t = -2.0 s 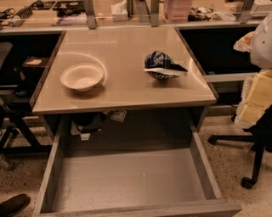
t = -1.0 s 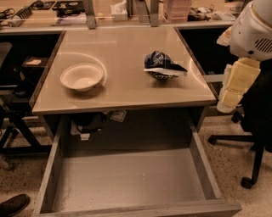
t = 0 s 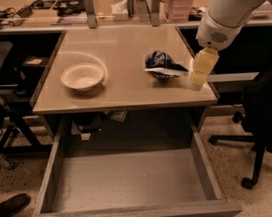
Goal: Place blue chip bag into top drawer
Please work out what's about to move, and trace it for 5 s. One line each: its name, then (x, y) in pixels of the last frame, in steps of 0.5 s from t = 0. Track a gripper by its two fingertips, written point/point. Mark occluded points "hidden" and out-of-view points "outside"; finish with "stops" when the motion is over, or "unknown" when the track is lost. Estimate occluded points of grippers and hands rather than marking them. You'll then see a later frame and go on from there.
blue chip bag: (164, 66) (164, 66) (164, 66) (164, 66) (163, 68) (163, 71) (163, 74) (162, 74) (161, 73) (167, 72) (174, 73)
robot gripper with yellow fingers: (196, 88)/(198, 68) (183, 80)/(186, 61) (170, 73)/(173, 56) (166, 78)/(169, 60) (164, 79)/(166, 64) (163, 79)/(166, 67) (162, 78)/(165, 70) (161, 77)/(164, 70) (161, 75)/(163, 70) (168, 71)/(170, 67) (176, 71)/(178, 67)

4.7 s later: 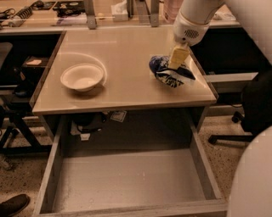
blue chip bag: (171, 72) (176, 73) (182, 76) (189, 91) (189, 100) (183, 110) (173, 125) (163, 139) (153, 147) (141, 153) (133, 159)
robot gripper with yellow fingers: (173, 70)/(175, 66) (178, 71)/(180, 67) (184, 73)/(186, 69) (191, 89)/(192, 83) (191, 97)/(192, 92) (185, 106)/(186, 101) (175, 122)/(176, 116) (165, 137)/(167, 131) (154, 145)/(156, 139) (143, 152)/(144, 147) (135, 158)/(137, 152)

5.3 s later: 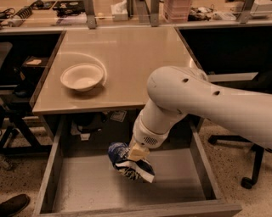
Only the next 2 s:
blue chip bag: (130, 162) (128, 164) (129, 170) (130, 178) (131, 186)
robot gripper with yellow fingers: (132, 161)/(134, 156) (131, 163)/(132, 157) (130, 169)/(132, 158) (130, 176)/(133, 157) (129, 184)/(133, 156)

